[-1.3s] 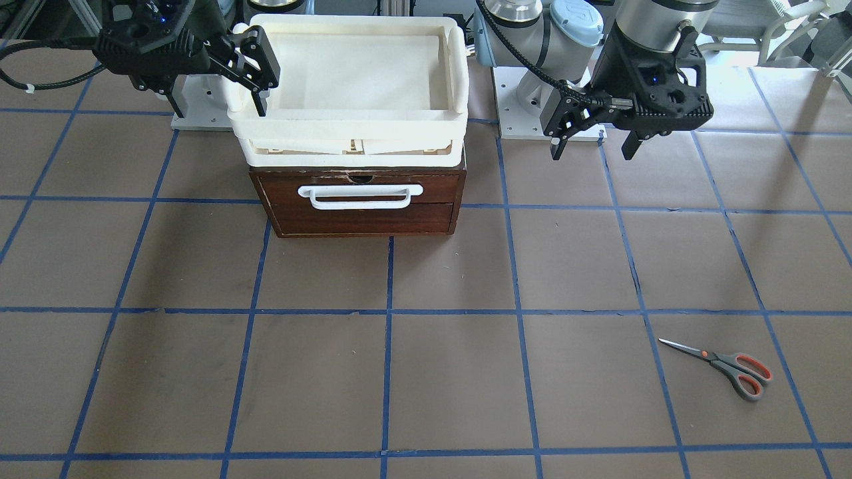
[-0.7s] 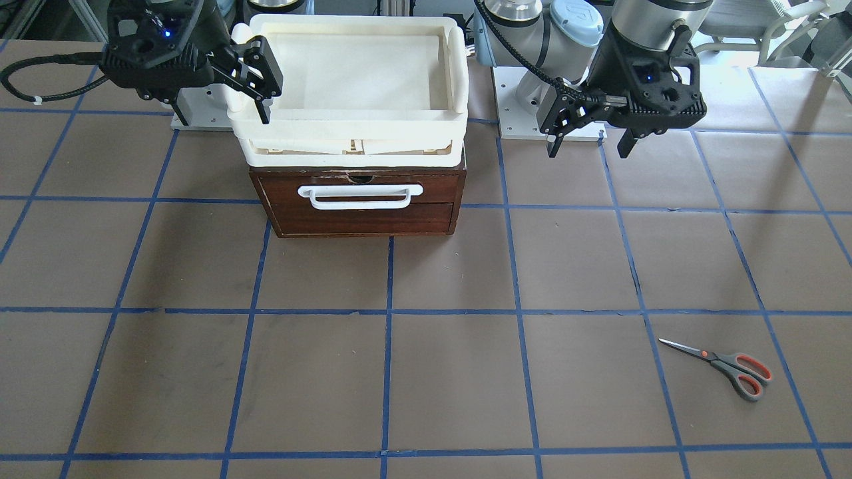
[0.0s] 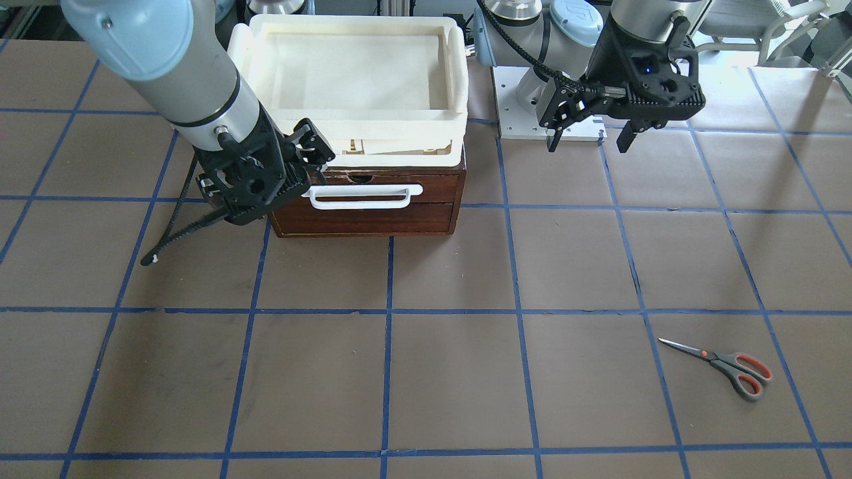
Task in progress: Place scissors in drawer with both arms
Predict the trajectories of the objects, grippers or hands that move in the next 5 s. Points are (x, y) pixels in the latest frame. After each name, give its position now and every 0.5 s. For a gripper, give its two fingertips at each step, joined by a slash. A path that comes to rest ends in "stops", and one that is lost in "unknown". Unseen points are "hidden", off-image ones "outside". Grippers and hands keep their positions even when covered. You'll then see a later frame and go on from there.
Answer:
wooden drawer with white handle: (358, 168) (358, 168) (358, 168) (358, 168) (358, 168) (358, 168) (358, 168) (358, 168) (359, 173) (360, 183) (360, 197)
robot's left gripper: (616, 151)/(552, 150) (614, 145)/(550, 144) (612, 145)/(548, 144) (609, 151)/(547, 150) (625, 161)/(562, 156) (664, 181)/(602, 172) (713, 202)/(655, 187) (751, 227)/(696, 207) (783, 278)/(730, 247) (776, 331)/(737, 287) (783, 349)/(752, 302)
robot's right gripper: (320, 179)/(262, 210) (317, 192)/(292, 247) (336, 206)/(334, 261) (352, 209)/(354, 259) (357, 205)/(358, 251) (359, 203)/(360, 247) (349, 203)/(350, 246) (346, 200)/(347, 243) (347, 208)/(349, 248) (347, 225)/(348, 252) (348, 245)/(349, 262)

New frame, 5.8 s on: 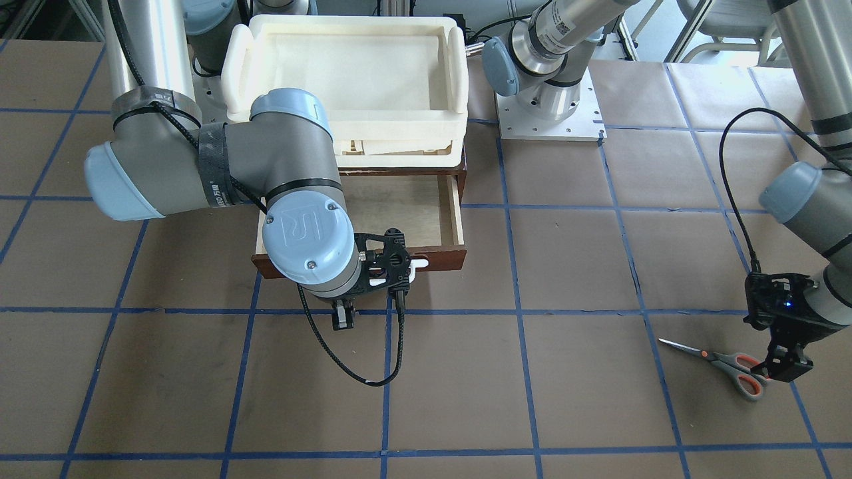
grey and orange scissors: (727, 366) (728, 367) (729, 368) (729, 368) (723, 360) (717, 350) (654, 316) (589, 281) (525, 263) (466, 262) (413, 243)
wooden drawer with white handle: (361, 217) (362, 226) (363, 235) (365, 244) stops
robot's left gripper: (755, 370)/(747, 324) (733, 383)/(735, 344) (721, 385)/(723, 348) (715, 375)/(716, 358) (714, 370)/(714, 355) (707, 356)/(705, 340) (641, 320)/(638, 301) (578, 280)/(573, 261) (511, 267)/(507, 248) (457, 278)/(452, 259) (407, 252)/(403, 234)
robot's right gripper: (345, 279)/(347, 297) (341, 302)/(342, 321) (344, 316)/(345, 335) (341, 316)/(342, 341) (318, 288)/(300, 348) (302, 246)/(251, 292) (278, 197)/(210, 217) (274, 194)/(204, 205) stops

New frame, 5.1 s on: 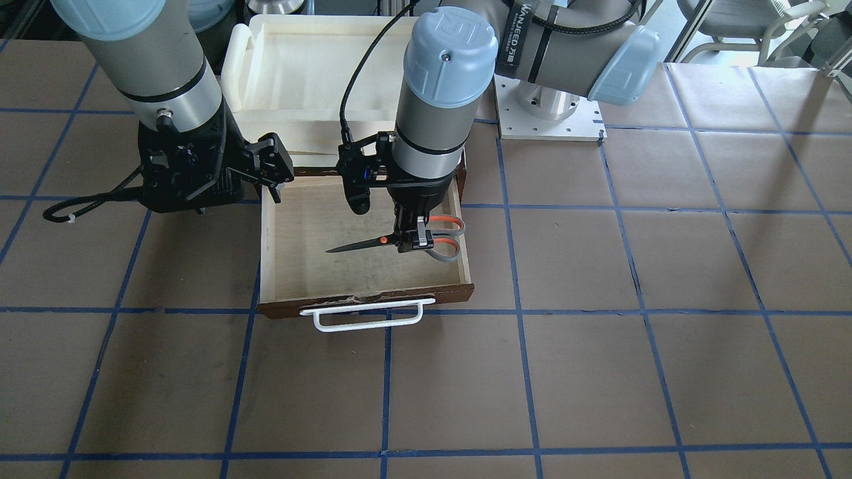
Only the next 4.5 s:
grey and orange scissors: (407, 241) (393, 232) (384, 228) (385, 236) (387, 243) stops
robot's left gripper: (403, 249)/(399, 232) (376, 234)/(373, 217) (380, 233)/(378, 217) (382, 241)/(379, 225) (382, 252)/(375, 214) (429, 240)/(409, 192) (518, 217)/(477, 171) (617, 191)/(552, 164) (655, 165)/(588, 155) (648, 137)/(584, 133)
robot's right gripper: (275, 198)/(206, 208) (275, 198)/(206, 208) (275, 198)/(205, 208) (275, 198)/(205, 207) (276, 199)/(206, 209) (275, 253)/(204, 262) (319, 307)/(251, 312) (343, 324)/(278, 326) (291, 249)/(222, 252) (267, 210)/(198, 211)

